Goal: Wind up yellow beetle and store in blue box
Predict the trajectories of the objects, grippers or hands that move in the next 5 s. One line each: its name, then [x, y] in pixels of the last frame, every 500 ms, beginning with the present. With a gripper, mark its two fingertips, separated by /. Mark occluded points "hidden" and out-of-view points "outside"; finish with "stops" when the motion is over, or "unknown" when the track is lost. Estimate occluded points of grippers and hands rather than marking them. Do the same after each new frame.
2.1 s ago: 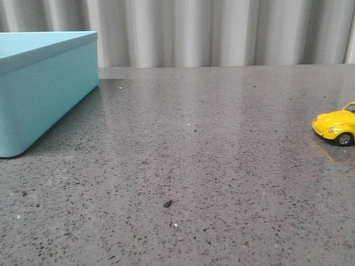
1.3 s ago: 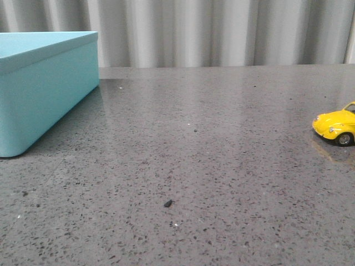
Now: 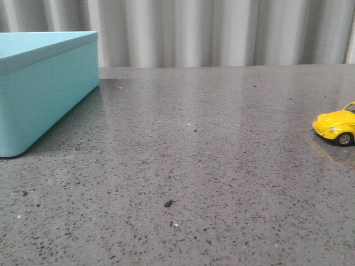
robot's right gripper: outside outside outside outside outside outside outside [336, 90]/[336, 90] [330, 99]/[330, 99] [326, 105]/[326, 105] outside

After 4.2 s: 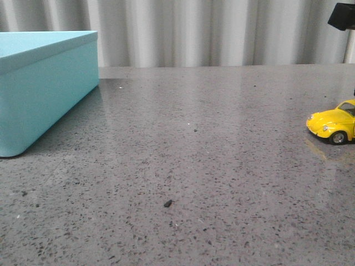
yellow toy beetle car: [335, 123] [335, 123] [347, 120] [321, 120] [223, 124] [110, 129] [84, 130] [84, 130] [84, 130] [84, 130] [87, 128]
robot's left gripper: outside outside outside outside outside outside outside [88, 2]/[95, 9] [103, 58]/[99, 78] [103, 102]/[97, 125] [98, 116]/[97, 130]
robot's right gripper: [328, 100]/[328, 100] [333, 110]/[333, 110] outside outside outside outside outside outside outside outside outside

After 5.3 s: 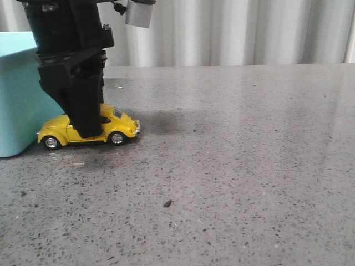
yellow toy beetle car: [89, 126] [117, 66] hidden [7, 54] hidden hidden hidden hidden hidden hidden hidden
robot's left gripper: [100, 117]/[99, 128] outside outside [11, 61]/[21, 58] [8, 71]/[21, 69] [23, 47]/[36, 40] outside outside outside outside outside

